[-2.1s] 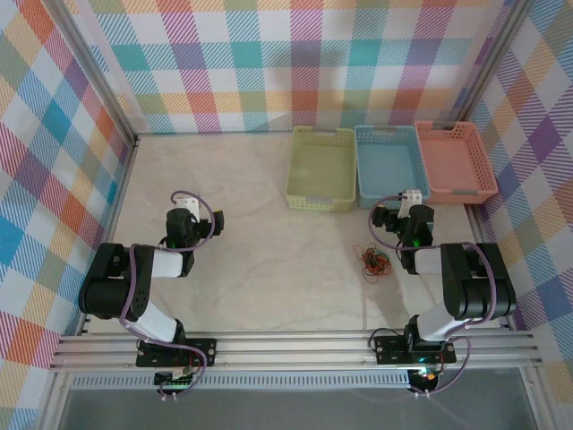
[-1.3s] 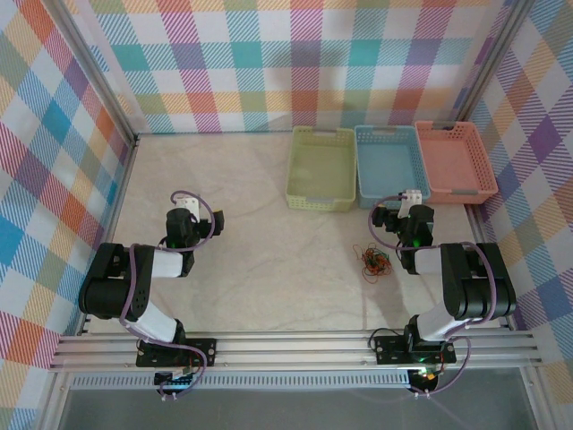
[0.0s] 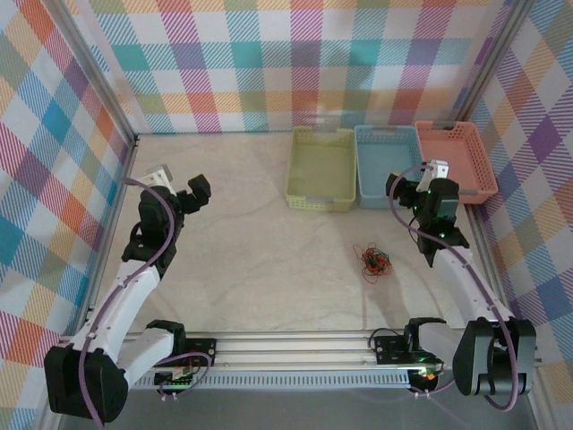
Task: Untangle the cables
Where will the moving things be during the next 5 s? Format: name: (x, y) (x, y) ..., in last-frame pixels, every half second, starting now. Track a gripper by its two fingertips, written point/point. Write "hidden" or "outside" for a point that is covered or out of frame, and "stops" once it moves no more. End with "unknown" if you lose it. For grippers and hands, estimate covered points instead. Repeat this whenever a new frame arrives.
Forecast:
green plastic basket: (321, 168) (321, 168) (321, 168) (320, 168) (311, 166) (297, 166) (270, 169) (254, 166) (248, 166) stops
blue plastic basket: (390, 167) (390, 167) (390, 167) (388, 166) (379, 164) (365, 163) (337, 164) (320, 160) (314, 158) stops
pink plastic basket: (455, 162) (455, 162) (455, 162) (453, 162) (444, 162) (431, 161) (403, 158) (386, 156) (381, 155) stops
robot's left gripper: (168, 189)/(199, 178) (188, 208)/(215, 194) (198, 221)/(224, 210) (187, 239)/(215, 231) stops
robot's right gripper: (395, 175)/(425, 180) (401, 174)/(426, 181) (414, 155)/(435, 161) (416, 157)/(432, 161) (416, 163)/(420, 164) (391, 161)/(394, 161) (365, 161)/(368, 161) (347, 157)/(352, 157) (337, 155)/(353, 158) (356, 164)/(373, 168) (363, 231)/(380, 235)

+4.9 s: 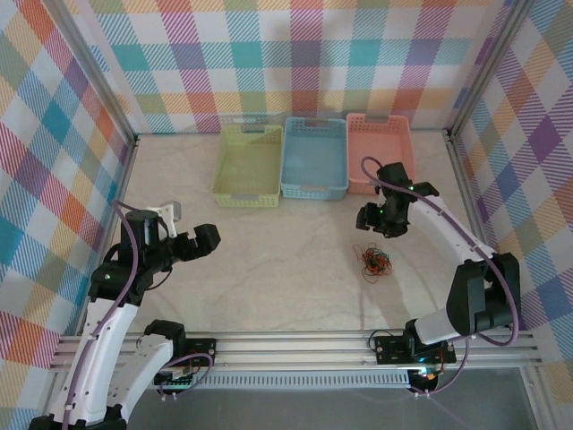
tangled cable bundle: (375, 262) (375, 262) (370, 264) (338, 257) (294, 245) (282, 244) stops
orange cable: (373, 261) (374, 261) (368, 263) (336, 256) (292, 244) (281, 243) stops
robot's left gripper: (187, 239)/(216, 232) (187, 240)/(216, 232) (187, 240)/(216, 232) (188, 240)/(217, 232) (200, 243)/(226, 234) (214, 247)/(235, 234) (242, 243)/(261, 235) (255, 239)/(269, 233) (254, 239)/(267, 233) (256, 232)/(264, 227) (257, 236)/(265, 233)
robot's right gripper: (362, 226)/(379, 230) (364, 252)/(383, 256) (364, 259)/(373, 260) (332, 254)/(334, 254) (285, 240)/(292, 239) (288, 236)/(297, 234) (293, 226)/(301, 221) (297, 227)/(306, 222) stops

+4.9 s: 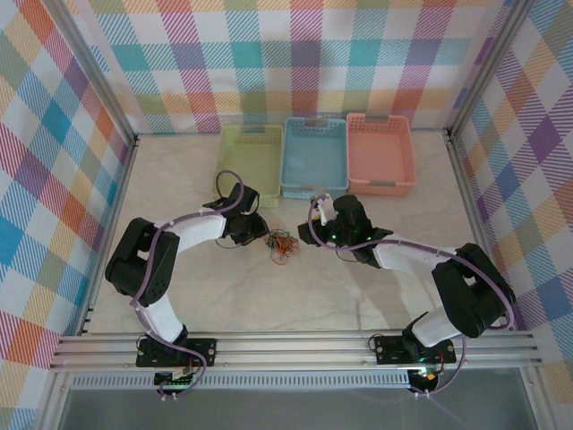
tangled cable bundle: (282, 244) (276, 244) (270, 244) (270, 246) (279, 251) (284, 256) (294, 265) (294, 267) (293, 271) (290, 274) (286, 273)
orange cable: (281, 243) (275, 243) (269, 243) (269, 245) (277, 249) (283, 253) (293, 261) (294, 262) (292, 264) (288, 262) (284, 257)
robot's left gripper: (257, 237)/(265, 232) (261, 234)/(261, 234) (267, 220)/(268, 220) (278, 224)/(278, 224) (284, 228)/(284, 228) (288, 231)/(288, 231) (291, 229)/(292, 229) (292, 231)/(292, 231) (290, 229)/(290, 229) (286, 227)/(287, 227) (281, 220)/(282, 220)
robot's right gripper: (298, 228)/(306, 224) (297, 227)/(305, 223) (297, 228)/(305, 223) (288, 231)/(296, 222) (283, 236)/(290, 225) (283, 236)/(291, 226) (283, 236)/(292, 226) (283, 238)/(292, 228) (284, 237)/(293, 227) (286, 235)/(295, 226) (288, 233)/(298, 224)

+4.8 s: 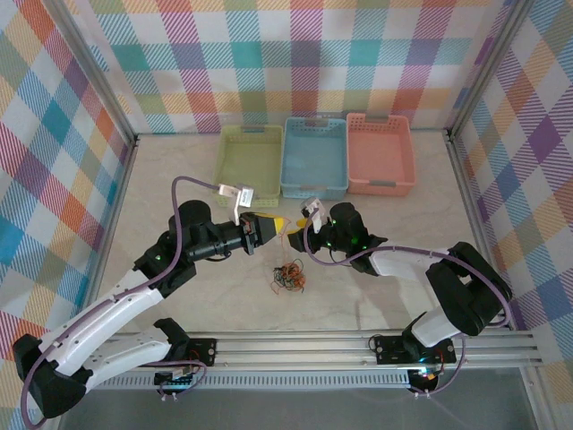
tangled cable bundle: (288, 276) (283, 270) (279, 263) (278, 262) (280, 263) (282, 264) (273, 250) (276, 245) (276, 252) stops
orange cable: (286, 261) (282, 252) (278, 243) (275, 230) (273, 214) (271, 198) (257, 181) (251, 184) (242, 209) (232, 219) (227, 240)
robot's left gripper: (283, 221)/(283, 221) (279, 206)/(279, 206) (278, 195)/(278, 196) (280, 190)/(280, 190) (280, 172)/(281, 172) (263, 130)/(263, 130) (239, 105)/(239, 105) (223, 101)/(223, 101) (197, 132)/(197, 132) (184, 171)/(184, 171) (184, 222)/(214, 215)
robot's right gripper: (287, 234)/(297, 224) (288, 233)/(298, 224) (291, 245)/(297, 227) (271, 247)/(274, 227) (265, 244)/(267, 237) (265, 247)/(268, 237) (268, 246)/(272, 237) (273, 238)/(279, 230) (276, 238)/(278, 234) stops

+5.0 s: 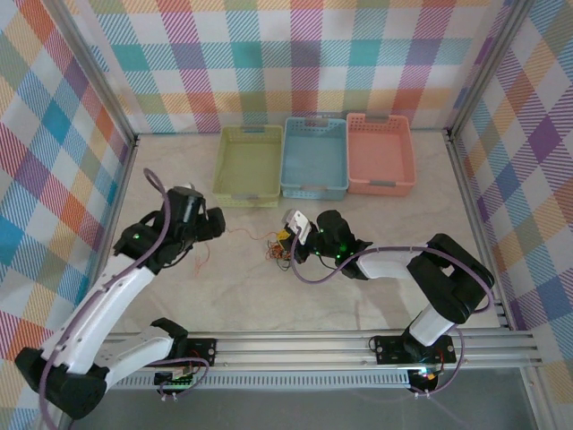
tangled cable bundle: (280, 252) (281, 251) (282, 251) (282, 252) (282, 252) (280, 251) (266, 242) (274, 241) (291, 254) (289, 259) (286, 264)
orange cable: (227, 240) (225, 245) (225, 248) (226, 248) (226, 248) (226, 248) (233, 239) (252, 233) (261, 233) (261, 211) (261, 188)
robot's left gripper: (184, 223)/(214, 217) (224, 231)/(249, 227) (250, 251)/(272, 241) (259, 244)/(275, 226) (267, 238)/(276, 224) (271, 228)/(271, 227) (272, 210)/(272, 210) (283, 211)/(283, 211) (292, 216)/(292, 216) (293, 180)/(294, 180) (272, 141)/(272, 141)
robot's right gripper: (277, 237)/(278, 236) (277, 237)/(278, 236) (279, 235)/(279, 235) (279, 236)/(279, 236) (278, 237)/(278, 237) (278, 237)/(278, 237) (275, 245)/(280, 233) stops

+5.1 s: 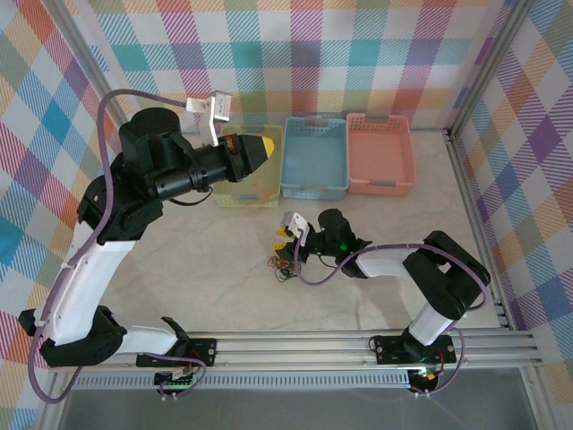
tangled cable bundle: (286, 265) (286, 265) (286, 265) (286, 265) (286, 265) (286, 265) (286, 265) (286, 265) (287, 263) (290, 260) (294, 255)
orange cable: (261, 184) (255, 167) (250, 151) (245, 134) (248, 153) (252, 172) stops
robot's left gripper: (272, 143)/(272, 143) (257, 142)/(258, 142) (249, 105)/(249, 105) (251, 80)/(251, 80) (254, 133)/(254, 132) (242, 177)/(261, 168) (241, 198)/(261, 189) (245, 226)/(263, 218) (236, 226)/(255, 218) (240, 230)/(258, 222) (261, 231)/(279, 230)
robot's right gripper: (272, 246)/(277, 234) (277, 240)/(284, 227) (287, 228)/(298, 216) (288, 227)/(298, 216) (288, 227)/(298, 216) (286, 230)/(296, 218) (279, 243)/(285, 229) (277, 262)/(280, 248) (278, 263)/(281, 254) (279, 255)/(279, 255) (293, 241)/(293, 241)

